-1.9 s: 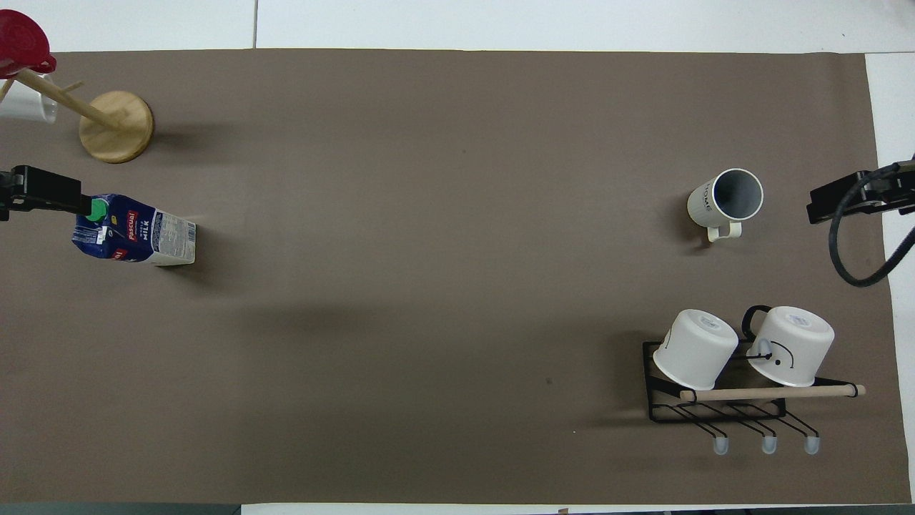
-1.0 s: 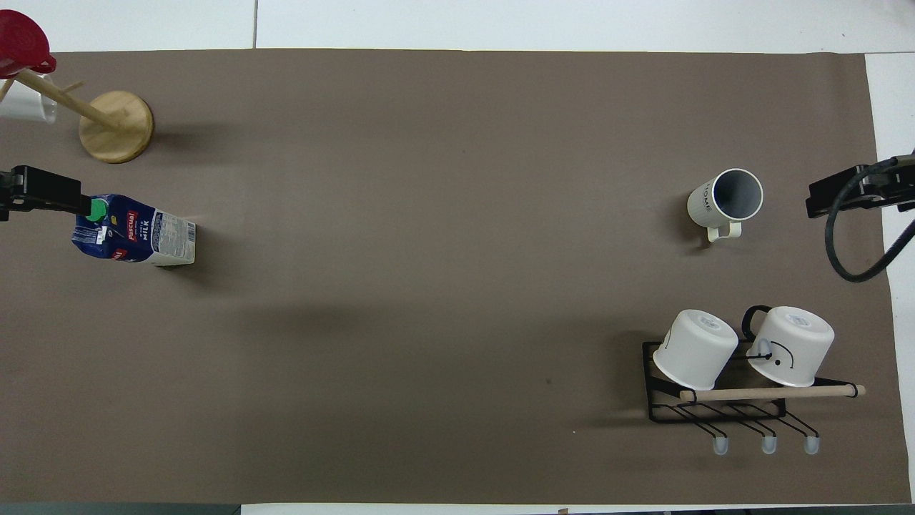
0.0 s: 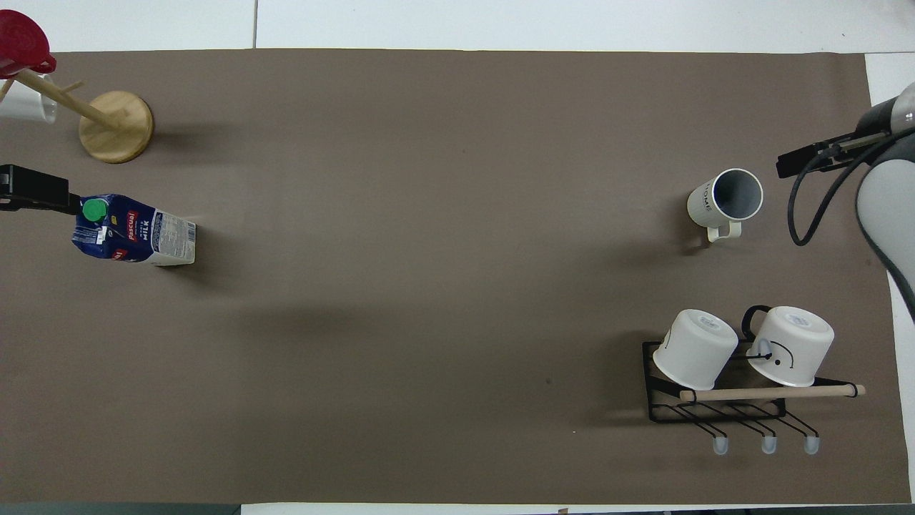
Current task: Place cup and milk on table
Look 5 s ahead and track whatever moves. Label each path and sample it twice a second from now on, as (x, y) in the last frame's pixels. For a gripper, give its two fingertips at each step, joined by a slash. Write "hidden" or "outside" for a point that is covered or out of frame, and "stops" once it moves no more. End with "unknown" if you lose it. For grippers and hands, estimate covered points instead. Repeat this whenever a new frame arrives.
blue milk carton: (136, 233) (136, 233) (136, 233) (136, 233) (135, 231) (123, 225) (91, 221) (73, 223) (71, 227) (71, 227) (103, 220)
white mug with grey interior: (725, 202) (725, 202) (725, 202) (723, 201) (712, 190) (661, 174) (544, 195) (471, 213) (447, 226) (438, 234) (439, 238)
robot's left gripper: (69, 203)/outside (95, 209)/(25, 214) (119, 213)/(56, 221) (138, 218)/(79, 226) (133, 216)/(93, 221) (111, 209)/(86, 213) (75, 203)/(47, 207) (45, 206)/(14, 210) (43, 212)/(13, 217) (44, 212)/(13, 216) (75, 207)/(43, 210)
robot's right gripper: (849, 152)/(781, 167) (803, 171)/(748, 187) (776, 177)/(726, 192) (763, 174)/(727, 186) (739, 181)/(736, 182) (677, 156)/(675, 157) (554, 175)/(551, 176) (490, 208)/(487, 208) (473, 219)/(471, 219) (461, 230)/(459, 230) (469, 231)/(459, 232)

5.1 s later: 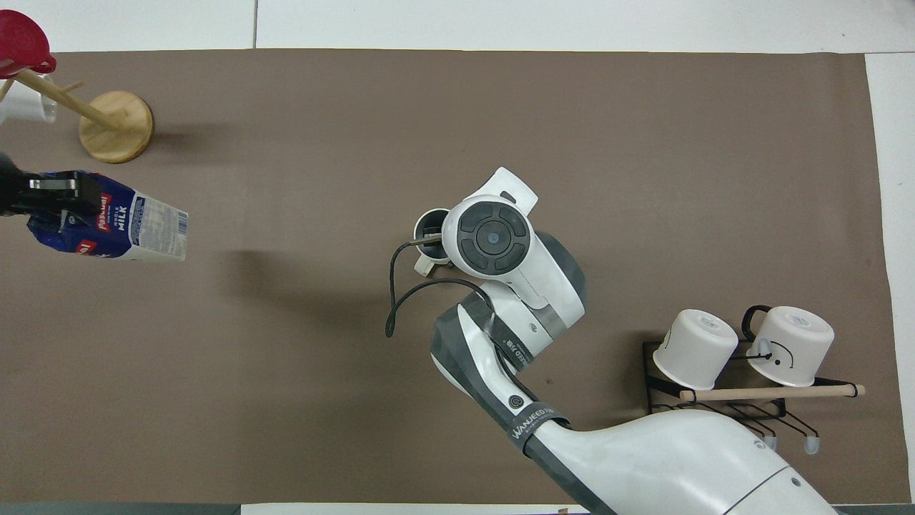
blue milk carton: (110, 219) (231, 211) (364, 228) (374, 235) stops
robot's left gripper: (90, 204)/(59, 207) (219, 192)/(190, 197) (360, 208)/(334, 214) (375, 221)/(351, 226) (375, 221)/(351, 226) (383, 214)/(335, 225) (337, 213)/(271, 228) (192, 210)/(121, 218) (21, 219)/outside outside (6, 215)/outside
robot's right gripper: (472, 230)/(455, 231) (558, 195)/(496, 193) (729, 171)/(653, 169) (876, 212)/(791, 207) outside/(844, 223) outside/(836, 222) (902, 222)/(812, 218) (881, 221)/(792, 218) (884, 218)/(796, 220) (889, 218)/(801, 220) (892, 220)/(804, 222)

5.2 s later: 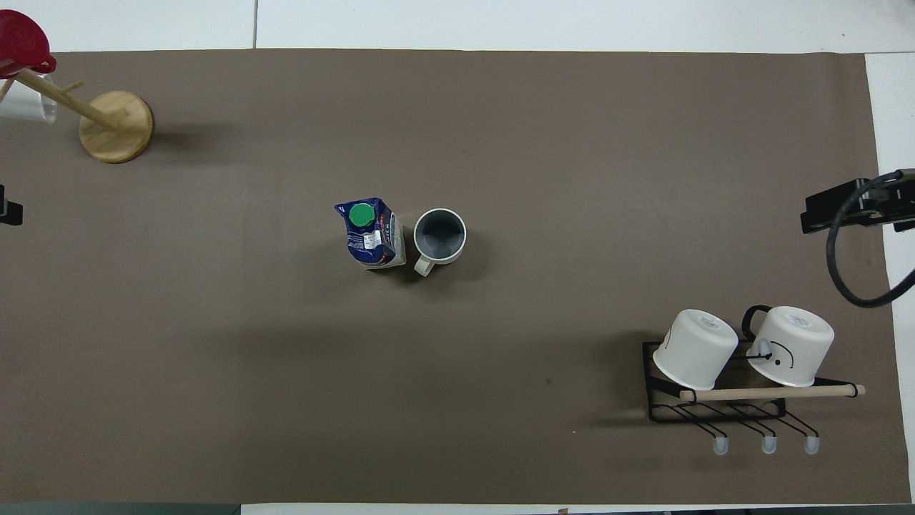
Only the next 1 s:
robot's left gripper: (11, 214)/outside (30, 214)/outside (35, 214)/outside

